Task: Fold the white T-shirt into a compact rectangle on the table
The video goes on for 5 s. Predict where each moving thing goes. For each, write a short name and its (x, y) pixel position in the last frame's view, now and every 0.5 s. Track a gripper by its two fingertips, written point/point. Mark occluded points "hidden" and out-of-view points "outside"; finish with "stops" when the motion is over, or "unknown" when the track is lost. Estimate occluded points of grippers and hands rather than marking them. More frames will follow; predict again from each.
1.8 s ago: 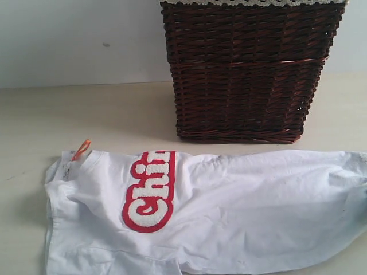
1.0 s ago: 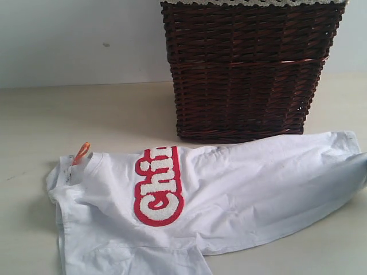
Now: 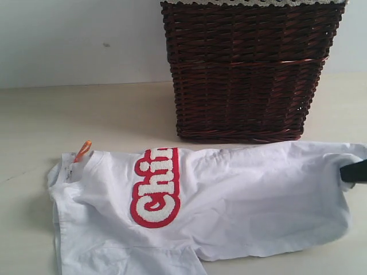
white T-shirt with red lettering: (196, 207) (198, 207) (199, 207) (201, 208) (205, 214) (208, 219) (211, 223) (213, 221) (222, 217) stops
robot's right gripper: (341, 174)/(341, 175) (351, 167)/outside outside outside outside outside outside outside outside outside outside

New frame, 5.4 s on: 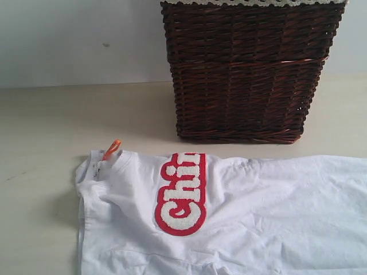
white T-shirt with red lettering: (222, 217) (222, 217) (222, 217) (222, 217) (222, 217) (222, 217) (222, 217) (222, 217) (218, 214) (207, 210) (204, 209)
robot's left gripper: outside outside outside outside outside outside (62, 196)/(62, 196) (108, 160)/(108, 160) (114, 182)/(114, 182) (87, 172)/(87, 173) (91, 127)/(97, 145)

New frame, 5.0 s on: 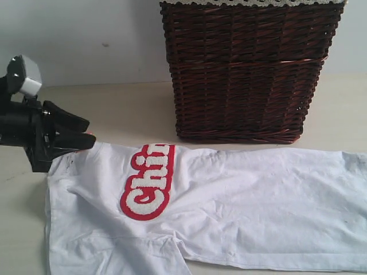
robot's left gripper: (91, 127)/(97, 145) outside outside outside (113, 193)/(113, 194) (109, 163)/(110, 163) (84, 150)/(104, 154) (131, 201)/(131, 202) (132, 149)/(132, 150) (127, 183)/(127, 184) (88, 268)/outside

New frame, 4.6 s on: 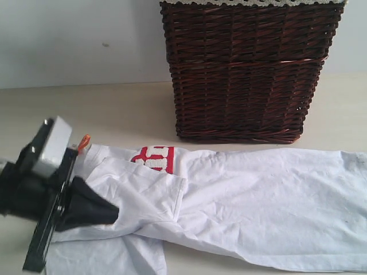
robot's left gripper: (118, 213)/(118, 216) (86, 273)/outside outside (105, 205)/(109, 210) (99, 168)/(100, 168) outside outside (73, 265)/(72, 268) outside outside outside

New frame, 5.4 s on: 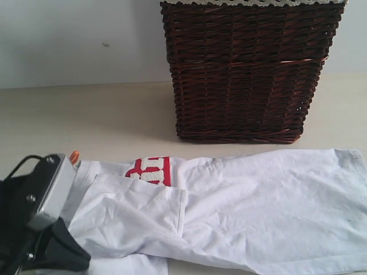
white T-shirt with red lettering: (203, 214) (207, 210) (209, 207) (210, 206) (211, 205) (218, 201) (220, 199) (205, 211) stops
robot's left gripper: (86, 263)/(85, 264) (100, 187)/(100, 189) (118, 150)/(118, 151) (116, 153)/(127, 169) (123, 199)/(130, 217) (133, 180)/(142, 193) (133, 179)/(142, 194) (118, 202)/(128, 219) (57, 161)/(77, 170) (15, 202)/(57, 200) (29, 212)/(68, 205)

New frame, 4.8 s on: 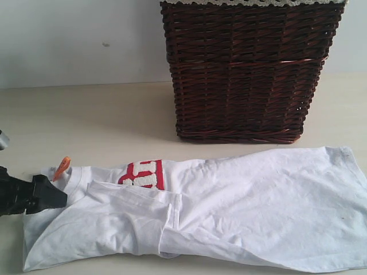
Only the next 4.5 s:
white T-shirt with red lettering: (205, 211) (205, 211) (205, 211) (201, 210) (196, 209) (181, 207) (148, 202) (135, 193) (140, 186) (146, 178)
robot's left gripper: (27, 205)/(66, 200) (19, 200)/(60, 196) (19, 213)/(60, 208) (58, 215)/(76, 215) (58, 209)/(62, 209) (2, 193)/(6, 192) outside outside (40, 113)/(44, 113) (19, 95)/(23, 94)

